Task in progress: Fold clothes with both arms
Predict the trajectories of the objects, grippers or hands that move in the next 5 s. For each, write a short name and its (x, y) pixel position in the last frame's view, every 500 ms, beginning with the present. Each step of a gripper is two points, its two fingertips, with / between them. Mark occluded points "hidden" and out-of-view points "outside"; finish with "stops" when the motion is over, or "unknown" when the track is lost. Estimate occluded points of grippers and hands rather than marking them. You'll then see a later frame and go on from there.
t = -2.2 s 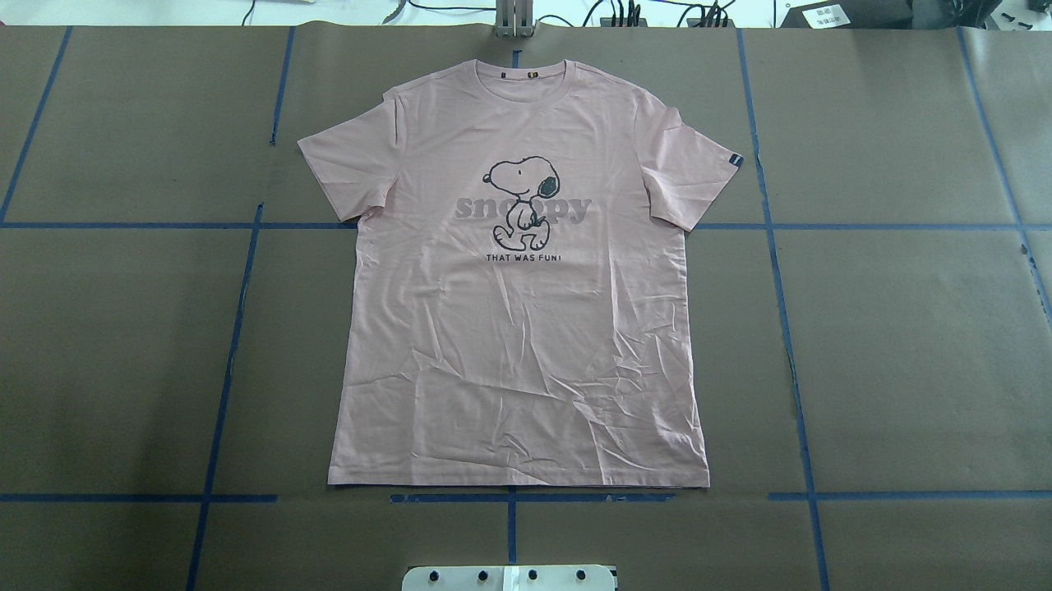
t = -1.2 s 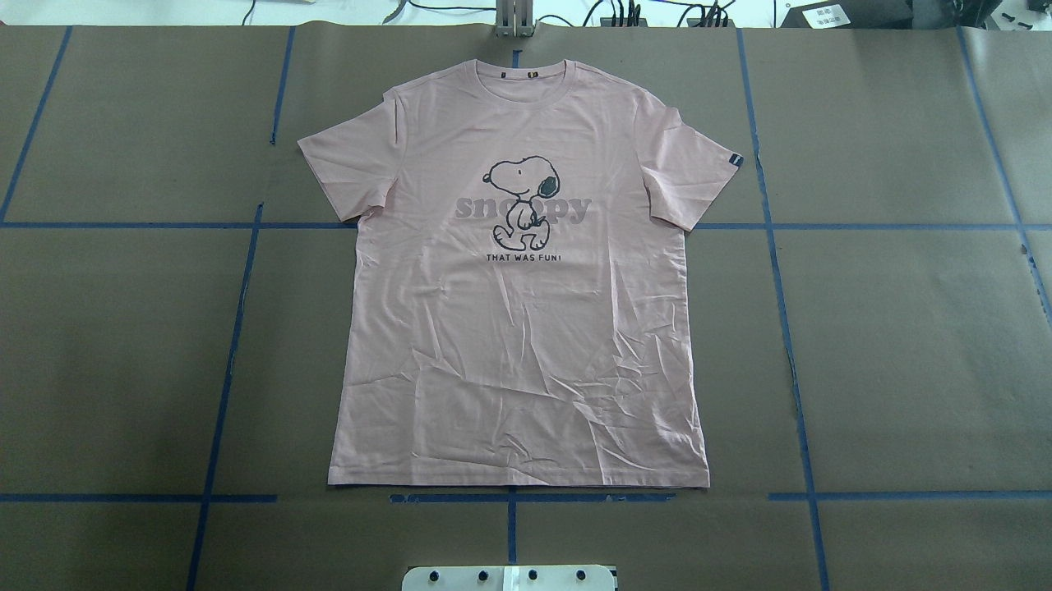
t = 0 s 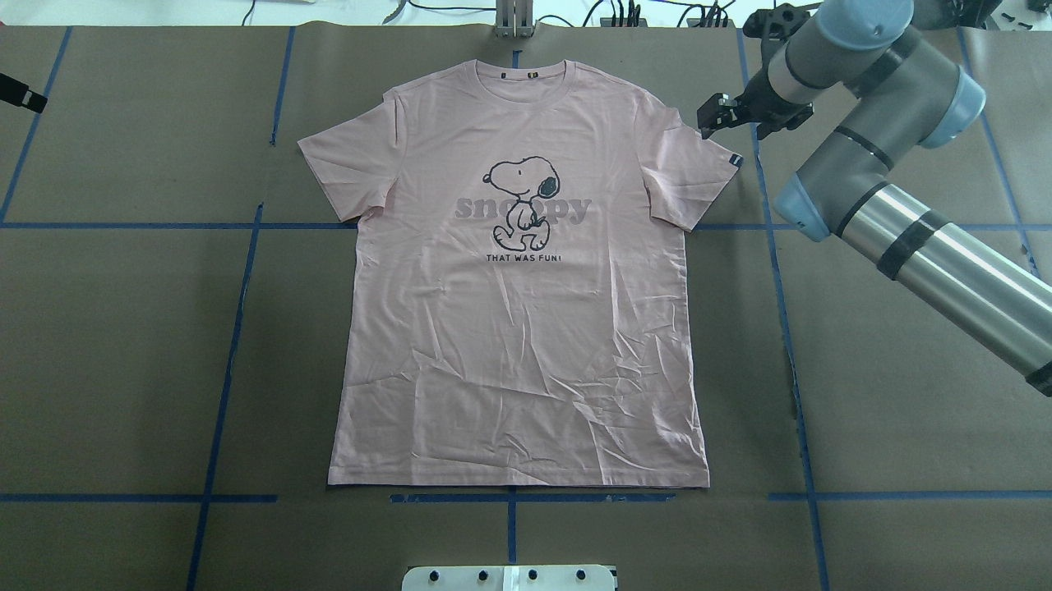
robot's left gripper: outside/(40, 105) outside/(51, 103) outside/(53, 103) outside/(53, 102) outside/(54, 101) (0, 79)/(55, 99) (0, 78)/(55, 98) (2, 76)/(57, 96) (31, 78)/(89, 90) (172, 117)/(232, 118) (263, 141)/(318, 140)
robot's right gripper: (707, 134)/(758, 134) (702, 147)/(752, 147) (714, 157)/(764, 156) (720, 160)/(761, 159) (736, 160)/(738, 160) (702, 133)/(703, 133) (608, 118)/(610, 117) (568, 119)/(571, 119) (547, 117)/(588, 115) (603, 126)/(667, 129) (673, 140)/(739, 145)

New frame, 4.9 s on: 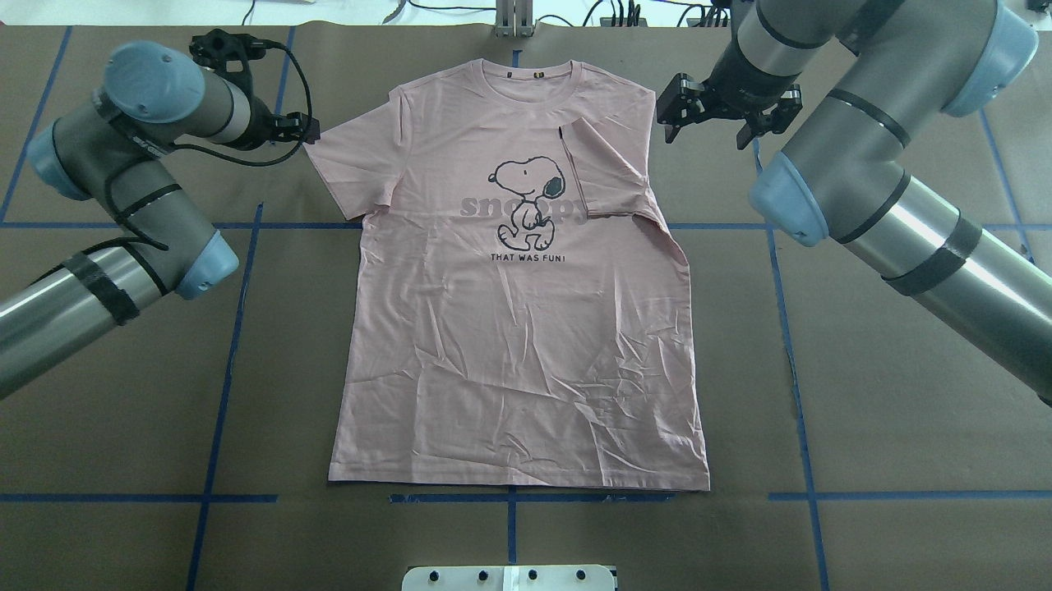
robot's left gripper: (254, 140)/(310, 139) (283, 143)/(336, 143) (287, 145)/(334, 146) (296, 146)/(325, 146) (312, 138)/(313, 138) (344, 120)/(345, 120) (442, 130)/(442, 130) (462, 143)/(465, 142) (454, 146)/(495, 130) (423, 179)/(478, 163) (339, 214)/(402, 205)
robot's right gripper: (669, 139)/(734, 144) (679, 140)/(743, 145) (681, 136)/(745, 142) (682, 134)/(747, 140) (683, 134)/(748, 140) (688, 138)/(753, 144) (691, 140)/(755, 146) (693, 143)/(757, 149) (693, 146)/(757, 152) (702, 196)/(767, 203) (688, 317)/(755, 327)

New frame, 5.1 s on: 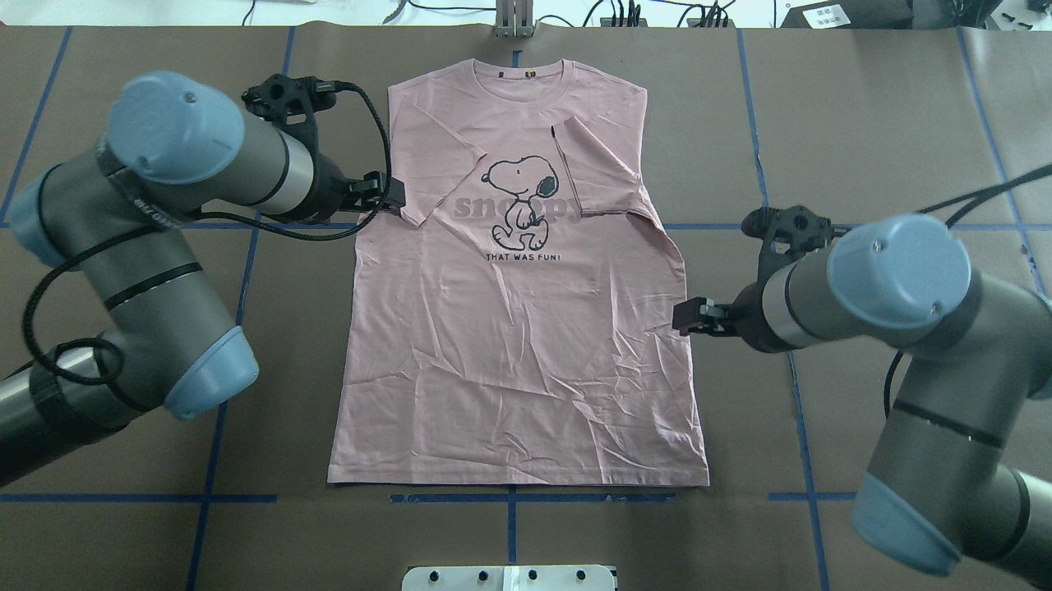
robot's left gripper: (330, 216)/(394, 208) (302, 226)/(367, 219) (307, 227)/(372, 220) (310, 228)/(375, 221) (311, 228)/(377, 221) (317, 225)/(383, 218) (316, 228)/(382, 220) (303, 307)/(368, 294) (320, 416)/(384, 395) (315, 440)/(378, 419) (302, 451)/(366, 431)
robot's right gripper: (684, 331)/(750, 342) (665, 408)/(729, 419) (663, 439)/(726, 447) (660, 457)/(724, 463) (663, 461)/(720, 467) (674, 462)/(704, 465) (684, 461)/(686, 461) (684, 450)/(685, 450) (683, 442)/(684, 442) stops

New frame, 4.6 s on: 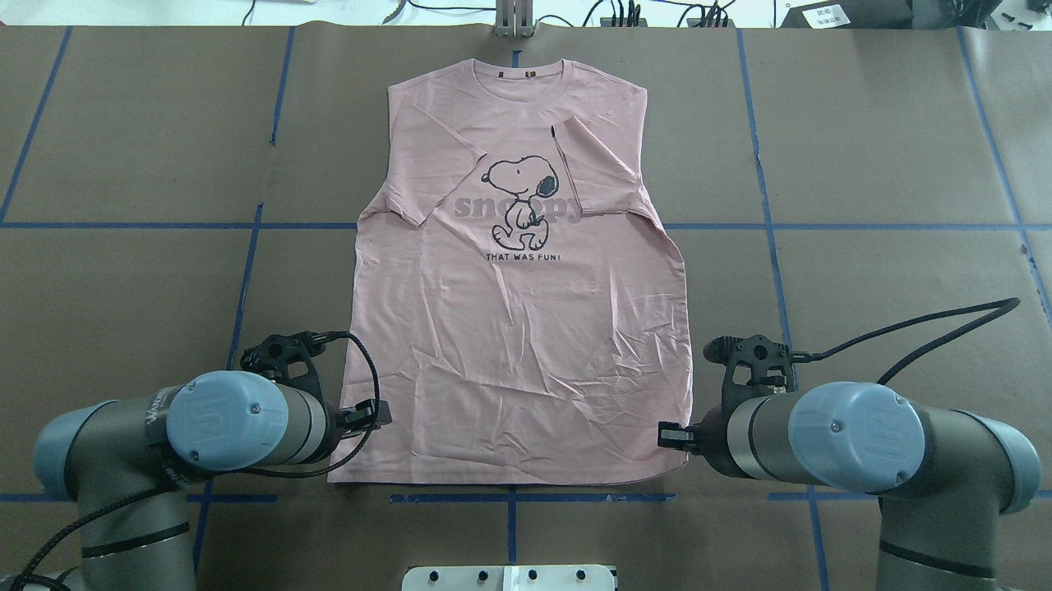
pink Snoopy T-shirt: (518, 282) (518, 282) (518, 282) (518, 282) (517, 282) (515, 290) (513, 313) (513, 337) (513, 361) (512, 369) (509, 328)
robot's left gripper: (311, 442)/(374, 422) (302, 454)/(365, 435) (304, 467)/(368, 448) (307, 474)/(369, 456) (336, 469)/(353, 464) (344, 468)/(345, 467) (337, 490)/(339, 490) (312, 537)/(314, 536) (295, 550)/(298, 550) (314, 482)/(316, 481) (310, 364)/(311, 364)
robot's right gripper: (679, 441)/(681, 441) (678, 441)/(679, 441) (679, 439)/(681, 439) (680, 438)/(682, 438) (682, 435)/(683, 435) (682, 434)/(684, 434) (705, 453)/(707, 453) (755, 520)/(756, 520) (746, 569)/(748, 569) (692, 439)/(693, 439) (664, 284)/(665, 284)

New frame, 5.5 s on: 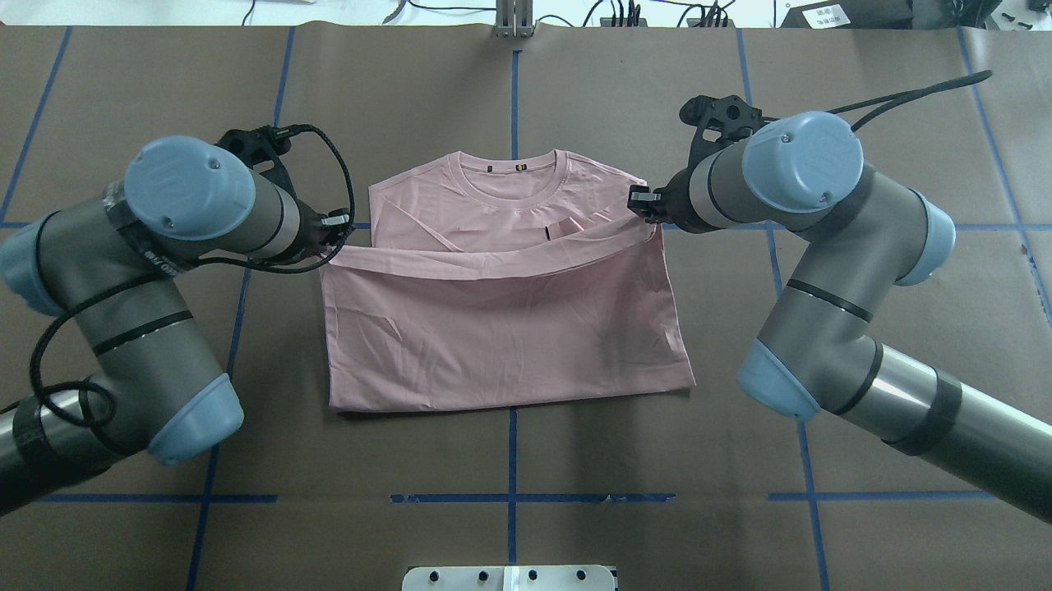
pink Snoopy T-shirt: (506, 289) (500, 271) (499, 262) stops
robot's left gripper: (324, 250)/(326, 250) (316, 202)/(318, 202) (327, 195)/(328, 194) (329, 194)/(331, 193) (340, 188)/(342, 187) (337, 189)/(349, 185) (317, 193)/(367, 175) (321, 193)/(375, 171) (329, 193)/(383, 169) stops
robot's right gripper: (651, 217)/(652, 217) (664, 198)/(664, 198) (653, 169)/(654, 170) (646, 155)/(647, 155) (641, 153)/(642, 153) (630, 162)/(643, 165) (618, 174)/(670, 184) (640, 247)/(696, 265) (636, 304)/(692, 319) (640, 313)/(695, 328) (650, 318)/(675, 324)

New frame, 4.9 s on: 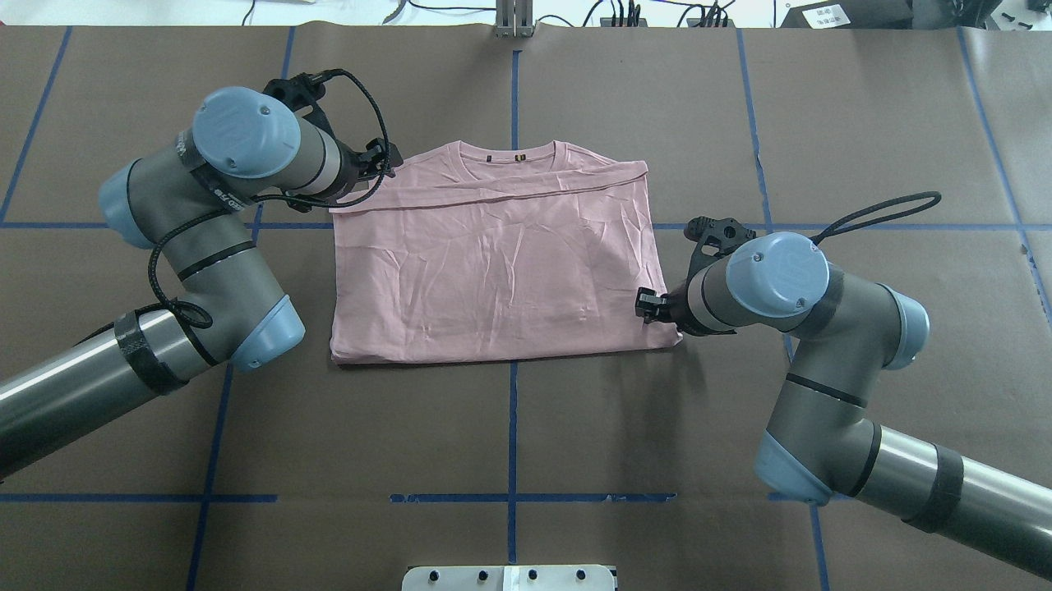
pink Snoopy T-shirt: (501, 256) (522, 276) (542, 295) (580, 345) (622, 401) stops
robot's left gripper: (336, 198)/(389, 172) (336, 199)/(389, 174) (341, 197)/(394, 171) (348, 196)/(403, 170) (360, 203)/(415, 177) (373, 252)/(429, 220) (375, 341)/(428, 299) (390, 404)/(441, 360) (399, 423)/(448, 379) stops
robot's right gripper: (647, 317)/(679, 325) (670, 324)/(670, 324) (708, 385)/(709, 385) (757, 522)/(758, 522) (750, 569)/(774, 572) (694, 417)/(760, 429) (700, 336)/(765, 348) (693, 321)/(758, 335) (691, 302)/(755, 317) stops

